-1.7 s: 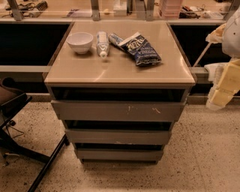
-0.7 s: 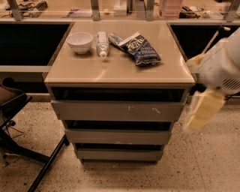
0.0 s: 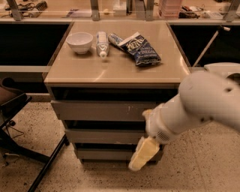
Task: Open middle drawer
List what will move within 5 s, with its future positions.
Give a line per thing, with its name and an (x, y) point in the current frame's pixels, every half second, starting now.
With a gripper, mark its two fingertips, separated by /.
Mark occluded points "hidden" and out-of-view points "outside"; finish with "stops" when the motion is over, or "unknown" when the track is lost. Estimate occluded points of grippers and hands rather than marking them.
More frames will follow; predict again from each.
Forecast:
robot gripper: (133, 168)/(143, 113) (129, 174)/(142, 124) (125, 181)/(142, 135) (126, 184)/(144, 143) (131, 171)/(151, 132) (131, 168)/(150, 129) (134, 158)/(153, 121) (137, 150)/(155, 114) (144, 159)/(164, 125) (150, 169)/(172, 137) (145, 169)/(166, 137)

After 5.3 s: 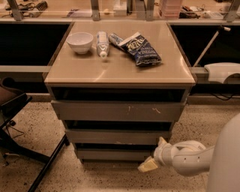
gray drawer: (118, 133) (118, 133) (118, 133) (118, 133) (118, 133) (118, 133) (118, 133) (118, 133) (118, 134) (118, 138) (118, 138)
robot gripper: (140, 169)/(161, 138) (132, 169)/(153, 139) (130, 168)/(151, 138) (125, 161)/(142, 131) (122, 156)/(138, 125) (122, 155)/(137, 124) (121, 152)/(136, 122) (122, 145)/(133, 125) (125, 138)/(130, 128) (127, 145)/(131, 136) (127, 145)/(131, 137)

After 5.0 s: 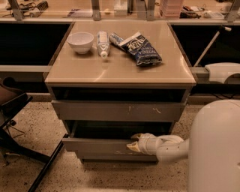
gray drawer: (118, 138) (118, 140) (118, 140) (118, 141) (118, 143) (118, 144) stops
robot gripper: (127, 145)/(131, 137) (130, 147)/(133, 139) (130, 148)/(134, 140) (131, 150)/(134, 142) (132, 153)/(135, 145) (132, 155)/(135, 147) (133, 157)/(136, 150) (137, 164)/(139, 158) (146, 184)/(147, 181) (150, 190)/(151, 190) (150, 190)/(152, 185)

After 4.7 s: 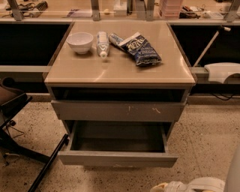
robot gripper: (150, 190)/(151, 190) (150, 190)/(153, 183) (147, 190)/(154, 172) (144, 188)/(155, 159) (140, 185)/(156, 146) (137, 179)/(153, 143) (138, 172)/(150, 146) (140, 163)/(146, 150) (141, 162)/(144, 153) (141, 164)/(144, 156) (141, 167)/(144, 159)

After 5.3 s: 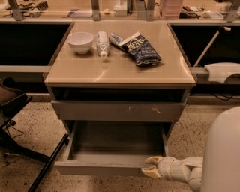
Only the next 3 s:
robot gripper: (142, 169)/(145, 162) (143, 172)/(146, 164) (144, 174)/(148, 166) (145, 175)/(148, 167) (146, 177)/(149, 168) (148, 178)/(151, 170) (148, 178)/(151, 170)

